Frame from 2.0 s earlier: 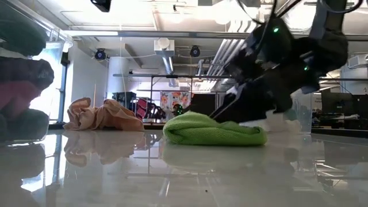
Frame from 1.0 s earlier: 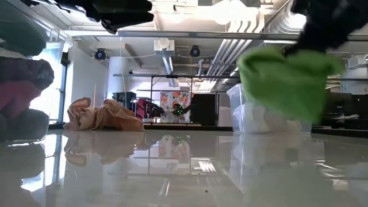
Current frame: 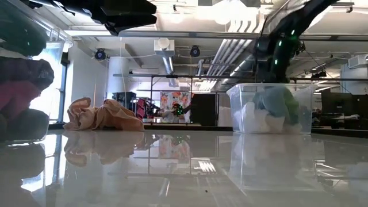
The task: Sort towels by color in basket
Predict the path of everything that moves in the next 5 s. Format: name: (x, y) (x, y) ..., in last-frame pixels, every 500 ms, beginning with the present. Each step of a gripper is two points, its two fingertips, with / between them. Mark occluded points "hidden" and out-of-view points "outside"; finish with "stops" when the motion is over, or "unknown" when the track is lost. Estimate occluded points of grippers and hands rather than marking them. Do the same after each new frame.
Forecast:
green towel: (282, 105) (287, 106) (292, 108) stops
peach towel: (103, 117) (103, 117) (103, 117) (103, 117) (101, 118) (90, 121) (83, 121) (170, 91) (190, 101) (209, 112) (229, 122)
robot's left gripper: (157, 19)/(156, 9) (157, 18)/(156, 9) (154, 40)/(160, 33) (130, 73)/(136, 76) (101, 99)/(112, 103) (89, 119)/(99, 125) (87, 121)/(88, 121) (163, 78)/(163, 78) (201, 98)/(201, 98) (201, 107)/(206, 99) (181, 74)/(187, 66)
robot's right gripper: (265, 100)/(266, 100) (270, 105)/(274, 106) (255, 66)/(259, 69) (241, 77)/(245, 82) (246, 84)/(250, 90) (246, 84)/(250, 90) (246, 85)/(250, 90) (248, 71)/(248, 77) (250, 0)/(243, 12) (212, 57)/(211, 64) (196, 97)/(200, 99)

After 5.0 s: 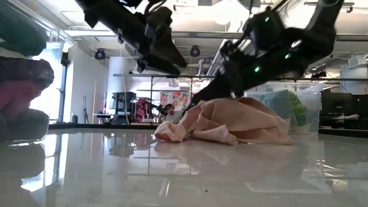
green towel: (292, 108) (292, 108) (292, 108) (292, 108) (293, 109) (294, 110) (294, 110) (294, 110) (294, 112) (295, 112) (299, 113)
peach towel: (229, 122) (247, 128) (267, 93) (278, 65) (280, 79) (282, 90) (282, 88) (282, 92) (282, 96) (284, 94) (295, 91)
clear bin of light towels: (277, 108) (277, 108) (277, 108) (277, 108) (278, 108) (278, 108) (278, 108) (278, 108) (278, 108) (280, 107) (289, 102)
robot's left gripper: (181, 74)/(187, 66) (171, 84)/(178, 80) (158, 82)/(165, 82) (164, 75)/(171, 75) (167, 72)/(173, 72) (170, 69)/(177, 69) (170, 69)/(176, 69) (172, 67)/(178, 67) (177, 61)/(183, 60) (179, 58)/(186, 56) (188, 44)/(194, 42)
robot's right gripper: (196, 97)/(200, 99) (206, 139)/(209, 138) (238, 79)/(239, 79) (258, 33)/(258, 32) (257, 92)/(257, 92) (258, 94)/(257, 91) (256, 70)/(260, 68) (267, 99)/(271, 99) (264, 99)/(268, 98) (248, 66)/(254, 67) (258, 90)/(263, 89)

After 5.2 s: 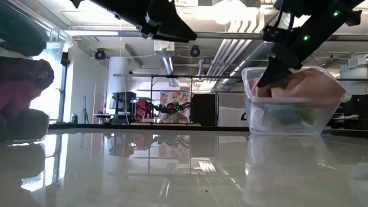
peach towel: (299, 90) (290, 94) (284, 98) stops
clear bin of light towels: (292, 101) (286, 105) (282, 109) stops
clear bin of dark towels: (26, 78) (26, 78) (26, 78) (26, 78) (26, 78) (26, 78) (34, 78) (47, 79) (74, 94) (92, 102) (96, 103)
robot's left gripper: (189, 41)/(195, 38) (190, 38)/(197, 35) (192, 32)/(198, 28) (145, 18)/(141, 12) (53, 26)/(38, 16) (54, 45)/(44, 42) (58, 60)/(49, 58) (96, 65)/(94, 66) (123, 75)/(121, 76) (130, 83)/(128, 85) (132, 62)/(132, 68)
robot's right gripper: (258, 86)/(262, 86) (260, 79)/(264, 77) (253, 39)/(255, 46) (255, 70)/(255, 80) (248, 85)/(250, 92) (246, 79)/(248, 86) stops

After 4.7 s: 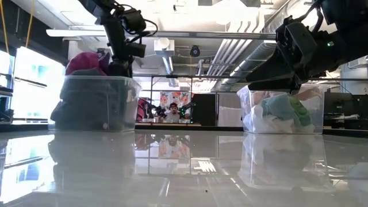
clear bin of dark towels: (96, 103) (96, 103) (97, 103) (99, 104) (103, 105) stops
robot's left gripper: (132, 80)/(130, 84) (140, 48)/(141, 50) (100, 86)/(102, 89) (84, 110)/(88, 114) (101, 107)/(104, 110) (100, 110)/(103, 113) (101, 102)/(104, 104) (111, 86)/(114, 87) (113, 84)/(116, 85) (135, 68)/(137, 67) (118, 58)/(119, 56)
robot's right gripper: (246, 80)/(248, 88) (246, 64)/(247, 73) (259, 51)/(259, 61) (256, 65)/(259, 72) (276, 112)/(285, 112) (288, 114)/(297, 111) (268, 102)/(273, 105) (296, 26)/(290, 35) outside (328, 20)/(328, 21) (319, 26)/(319, 26)

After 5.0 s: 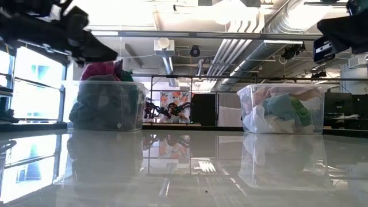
robot's left gripper: (118, 58)/(119, 56) (98, 56)/(96, 53) (88, 45)/(87, 45) (83, 35)/(83, 35) (84, 41)/(84, 41) (85, 43)/(85, 43) (85, 42)/(85, 42) (85, 42)/(85, 42) (85, 42)/(85, 42) (85, 42)/(85, 42) (84, 39)/(84, 39)
robot's right gripper: (319, 26)/(319, 26) (311, 38)/(311, 38) (311, 38)/(311, 38) (287, 57)/(287, 57) (295, 50)/(295, 50) (331, 25)/(331, 25) (301, 46)/(301, 46) (295, 50)/(295, 50) stops

